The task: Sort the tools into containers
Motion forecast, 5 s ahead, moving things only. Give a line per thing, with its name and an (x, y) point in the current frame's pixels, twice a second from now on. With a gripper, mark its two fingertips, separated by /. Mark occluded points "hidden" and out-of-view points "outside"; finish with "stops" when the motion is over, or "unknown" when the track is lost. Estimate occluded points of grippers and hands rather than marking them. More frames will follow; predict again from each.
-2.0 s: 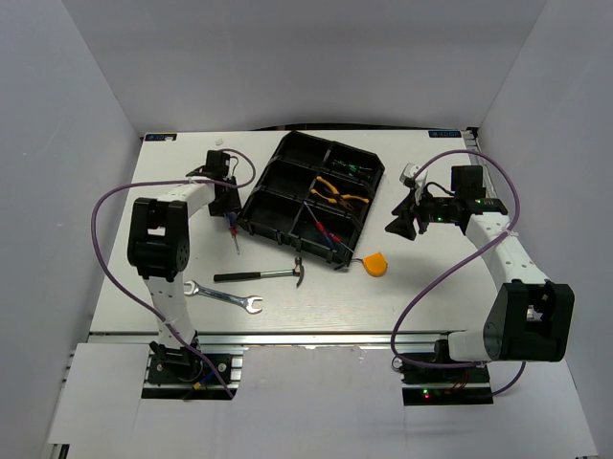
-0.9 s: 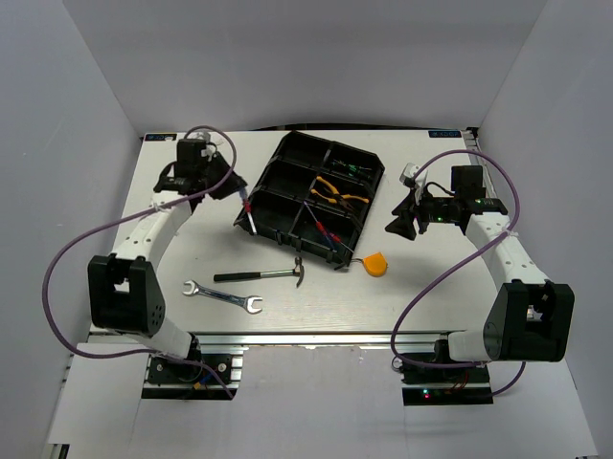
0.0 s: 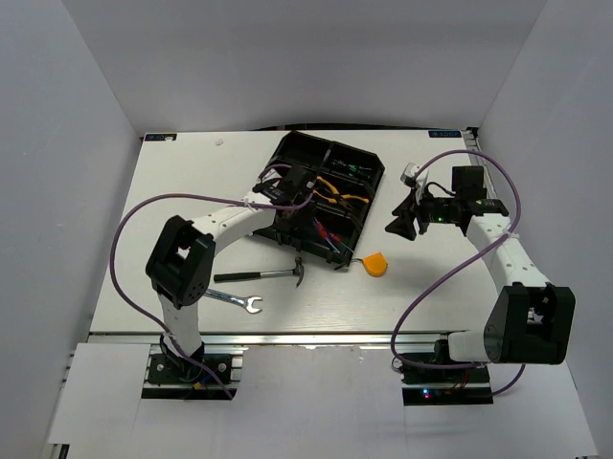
orange tape measure: (374, 265) (374, 265) (374, 265) (374, 265) (373, 268) (366, 272) (298, 216) hidden (276, 218) stops
robot's left gripper: (308, 221)/(311, 217) (306, 223)/(317, 212) (308, 207)/(321, 196) (252, 228)/(277, 218) (243, 236)/(268, 224) (240, 243)/(263, 230) (233, 246)/(253, 231) (234, 262)/(251, 245) (247, 278)/(261, 256) (248, 276)/(258, 252) (254, 272)/(263, 253)
robot's right gripper: (385, 228)/(392, 213) (385, 228)/(392, 213) (381, 273)/(375, 244) (381, 279)/(369, 254) (378, 281)/(369, 260) (381, 285)/(372, 267) (304, 238)/(302, 217) (265, 206)/(274, 190) (267, 219)/(280, 196) (309, 188)/(318, 160) (361, 202)/(374, 177)

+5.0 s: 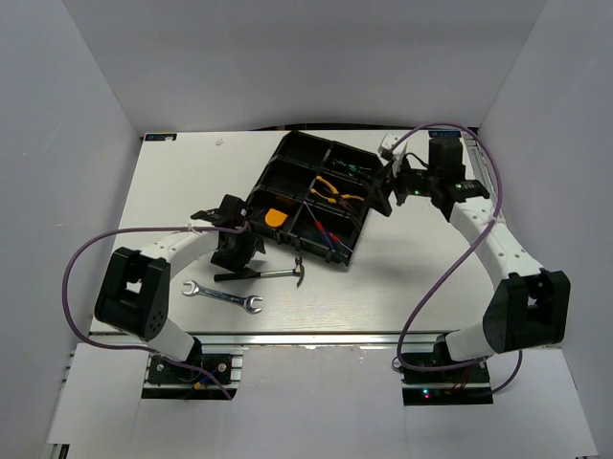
black-handled claw hammer: (261, 274) (261, 274) (261, 274) (261, 271) (255, 255) (246, 239) (246, 235) (245, 228) (253, 197) (267, 167) (275, 165)
robot's left gripper: (254, 272)/(263, 253) (248, 276)/(255, 259) (250, 280)/(256, 267) (252, 276)/(255, 271) (243, 253)/(246, 248) (238, 235)/(242, 231) (239, 229)/(243, 224) (240, 223)/(245, 220) (244, 195)/(248, 192) (262, 153)/(267, 150) (271, 158)/(275, 156)
robot's right gripper: (361, 202)/(374, 177) (368, 206)/(381, 183) (375, 205)/(390, 181) (379, 204)/(394, 181) (382, 205)/(398, 182) (382, 205)/(398, 182) (360, 224)/(366, 198) (328, 236)/(327, 210) (336, 228)/(337, 201) (360, 221)/(366, 194) (369, 223)/(376, 197)

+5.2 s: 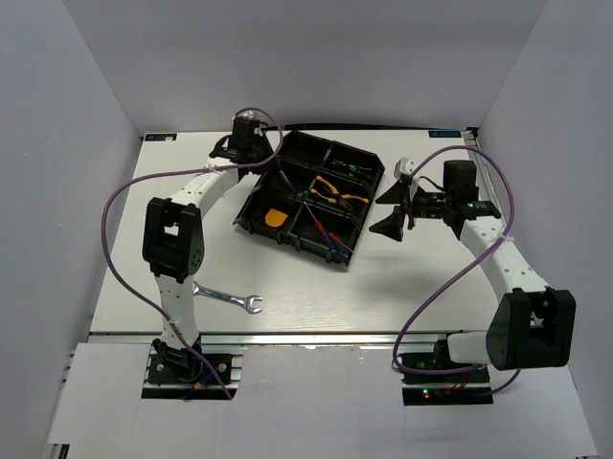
silver open-end wrench: (222, 296) (222, 296) (222, 296) (222, 296) (222, 296) (225, 294) (234, 284) (244, 272) (252, 245) (263, 187) (283, 142)
robot's left gripper: (274, 165)/(279, 163) (257, 165)/(275, 154) (218, 231)/(222, 225) (215, 291)/(225, 271) (216, 303)/(225, 289) (225, 300)/(227, 295) (233, 277)/(236, 273) (243, 272)/(246, 268) (247, 253)/(250, 249) (257, 182)/(260, 178) (283, 138)/(286, 134)
robot's right gripper: (369, 227)/(376, 201) (369, 227)/(376, 202) (370, 234)/(376, 208) (370, 235)/(377, 209) (367, 238)/(372, 213) (337, 263)/(335, 236) (283, 282)/(285, 263) (251, 278)/(261, 262) (255, 260)/(263, 242) (334, 179)/(343, 152) (372, 206)/(383, 184)

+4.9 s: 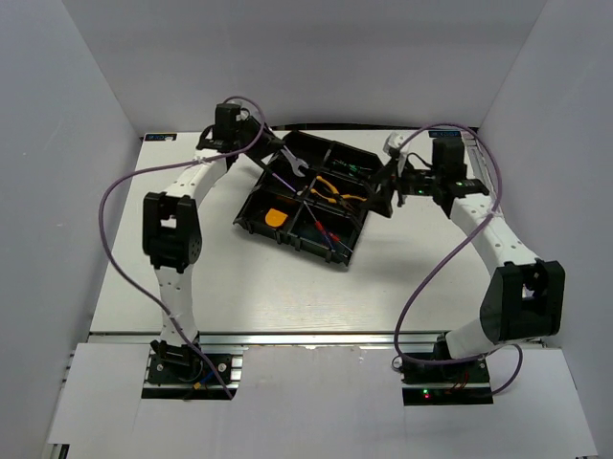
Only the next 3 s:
silver open-end wrench: (281, 147) (289, 138) (296, 144) (291, 146) stops
robot's left gripper: (279, 146)/(282, 142) (287, 136)/(290, 132) (297, 144)/(302, 138) (294, 137)/(306, 127) (253, 134)/(273, 127) (231, 196)/(254, 200) (232, 211)/(254, 214)
robot's right gripper: (359, 204)/(369, 181) (376, 223)/(387, 202) (379, 227)/(390, 205) (380, 227)/(391, 205) (395, 198)/(414, 177) (406, 190)/(431, 177) (413, 187)/(441, 179)

